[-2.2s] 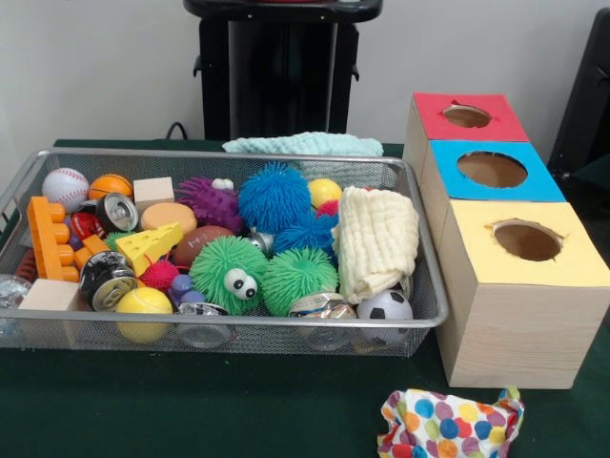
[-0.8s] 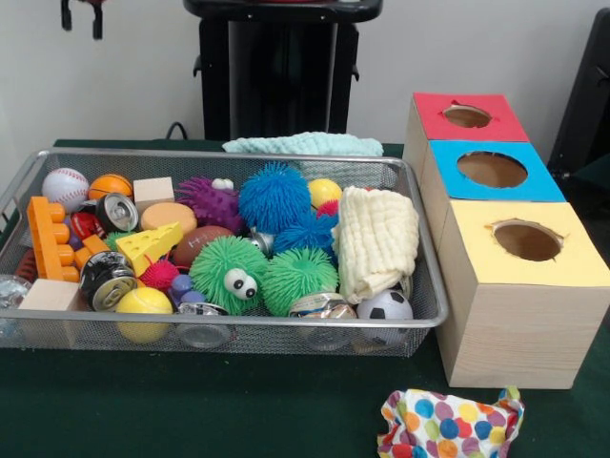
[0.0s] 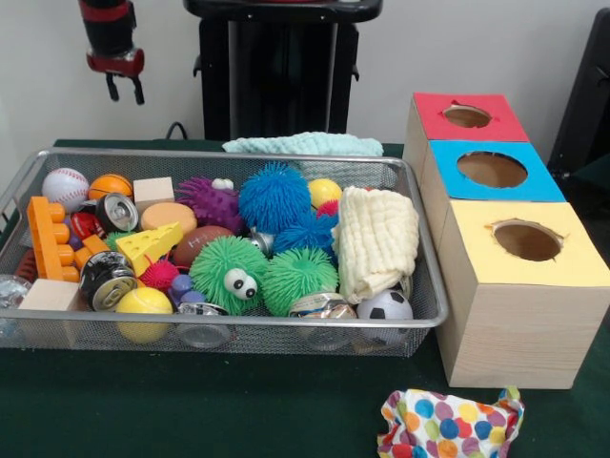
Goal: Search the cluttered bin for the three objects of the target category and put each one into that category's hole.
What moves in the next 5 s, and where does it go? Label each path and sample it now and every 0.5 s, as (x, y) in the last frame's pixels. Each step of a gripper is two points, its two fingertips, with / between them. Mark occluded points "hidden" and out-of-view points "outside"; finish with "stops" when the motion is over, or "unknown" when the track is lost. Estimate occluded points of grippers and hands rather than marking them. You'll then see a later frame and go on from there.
gripper: (135, 102)/(116, 100) (147, 116)/(129, 115) (147, 112)/(127, 112) (160, 110)/(137, 110) (188, 114)/(164, 114) (205, 125)/(181, 124) (215, 139)/(189, 136) (237, 149)/(211, 146) (256, 149)/(229, 146) (259, 169)/(232, 166) (274, 179)/(248, 178)

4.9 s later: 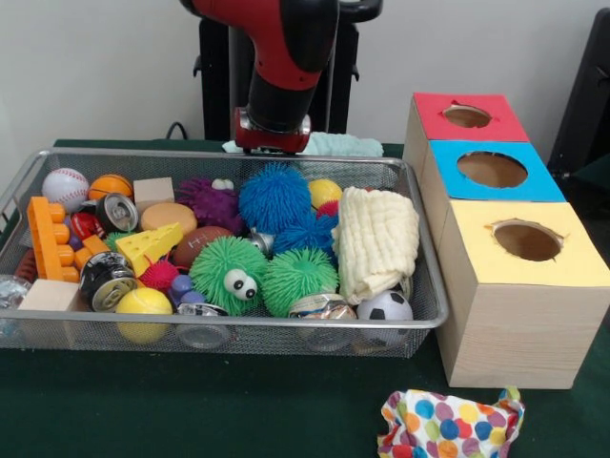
blue spiky ball: (274, 198) (274, 198) (274, 198) (274, 198) (274, 198) (274, 198) (274, 198) (273, 202) (261, 202) (265, 207) (267, 208)
gripper: (273, 179)/(246, 178) (275, 172)/(249, 172) (269, 158)/(242, 157) (267, 123)/(238, 120) (262, 105)/(229, 100) (238, 172)/(202, 166) (266, 240)/(233, 236) (287, 251)/(255, 250) (285, 263)/(254, 261) (275, 271)/(244, 268) (267, 271)/(236, 267)

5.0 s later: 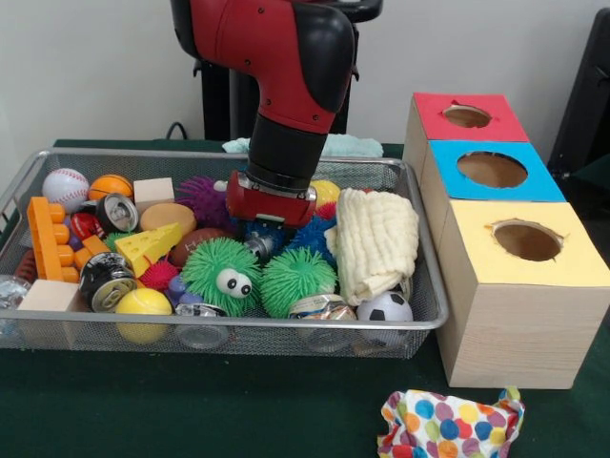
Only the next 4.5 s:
gripper: (267, 271)/(236, 267) (268, 257)/(239, 252) (261, 238)/(233, 229) (249, 231)/(221, 219) (194, 234)/(164, 221) (170, 243)/(139, 229) (171, 260)/(138, 248) (175, 253)/(143, 243) (196, 235)/(164, 227) (201, 233)/(169, 225)

